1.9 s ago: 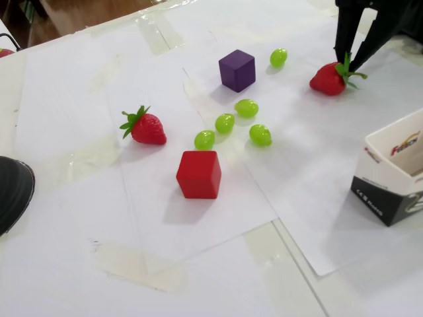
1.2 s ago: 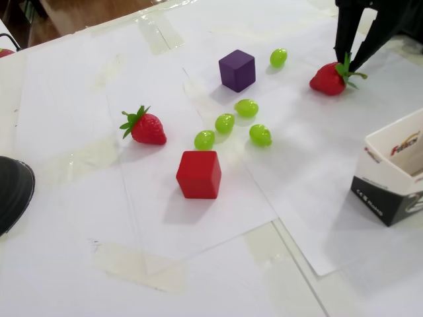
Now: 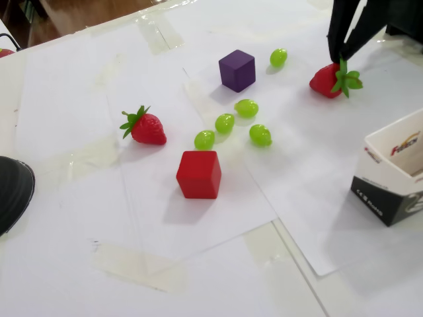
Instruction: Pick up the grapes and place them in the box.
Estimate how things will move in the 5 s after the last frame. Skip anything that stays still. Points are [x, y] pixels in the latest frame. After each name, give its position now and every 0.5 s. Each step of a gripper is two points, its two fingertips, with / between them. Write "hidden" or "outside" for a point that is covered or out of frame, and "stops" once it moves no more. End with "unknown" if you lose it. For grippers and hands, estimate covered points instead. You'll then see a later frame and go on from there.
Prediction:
green grape: [278, 57] [278, 57] [278, 57] [278, 57] [278, 57] [278, 57] [279, 58] [285, 57] [293, 18] hidden hidden
black robot gripper: [334, 62]/[342, 63] [301, 36]/[305, 39] [273, 17]/[278, 22] [272, 28]/[289, 34] [268, 39]/[294, 48] [263, 50]/[292, 61] [263, 57]/[291, 68] [276, 58]/[291, 65] [286, 20]/[299, 27] outside outside

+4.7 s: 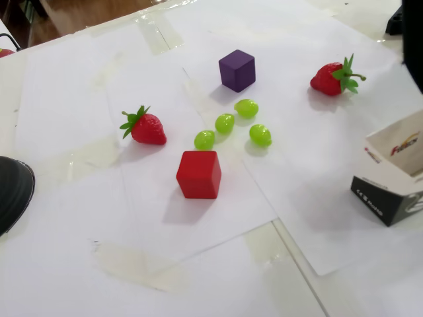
green grape: [247, 108] [247, 108] [247, 108] [247, 108] [247, 108] [246, 111] [249, 112] [251, 112] [254, 112] hidden hidden
black robot gripper: outside outside [422, 107]/[422, 117] [378, 122]/[422, 142] [233, 53]/[272, 65] [231, 86]/[258, 100] [237, 103]/[257, 118] [243, 109]/[260, 123] [250, 110]/[260, 123] outside outside

